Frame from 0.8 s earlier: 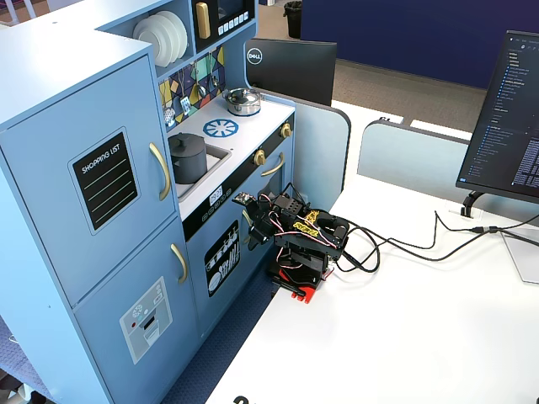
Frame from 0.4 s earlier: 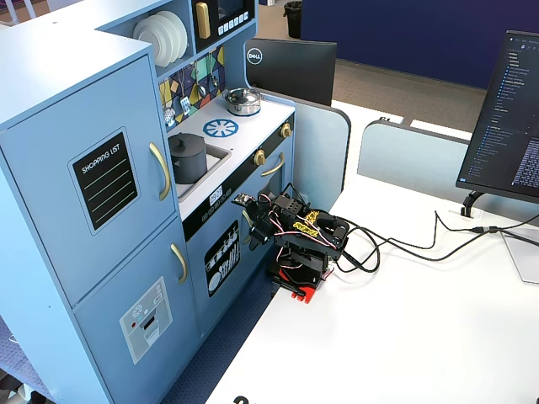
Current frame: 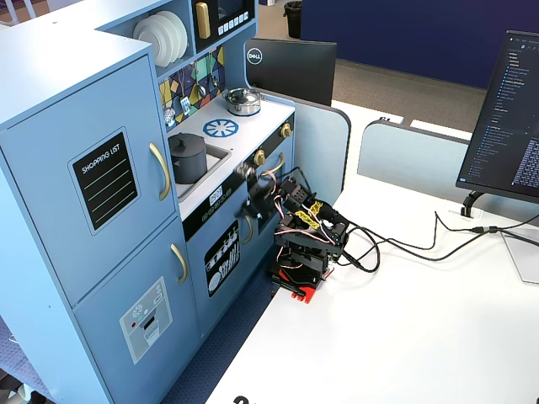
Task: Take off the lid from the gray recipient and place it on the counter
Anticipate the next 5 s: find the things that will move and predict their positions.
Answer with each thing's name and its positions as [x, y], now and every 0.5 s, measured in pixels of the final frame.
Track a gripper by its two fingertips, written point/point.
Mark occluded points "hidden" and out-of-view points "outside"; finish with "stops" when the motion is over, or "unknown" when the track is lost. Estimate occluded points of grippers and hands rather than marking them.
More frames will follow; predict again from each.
gray pot lid: [184, 145] [184, 145] [184, 145] [184, 145] [184, 145] [184, 141] [186, 132] [212, 112] [234, 116] [236, 126] [235, 135]
black robot gripper: [234, 217]/[237, 214] [212, 185]/[221, 178] [190, 154]/[204, 143] [177, 148]/[189, 135] [174, 147]/[180, 138] [174, 140]/[178, 134] [177, 130]/[182, 125] [207, 109]/[211, 106] [228, 113]/[233, 110] [230, 124]/[235, 122] [228, 133]/[233, 131]

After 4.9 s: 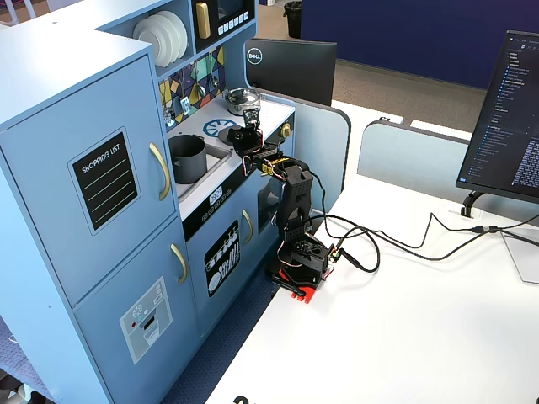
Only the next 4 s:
black robot gripper: [228, 133]/[233, 130] [226, 135]/[232, 132] [222, 136]/[233, 132] [216, 137]/[237, 130] [216, 134]/[237, 128] [216, 127]/[237, 121] [225, 162]/[238, 157] [240, 219]/[244, 216] [253, 247]/[255, 244]

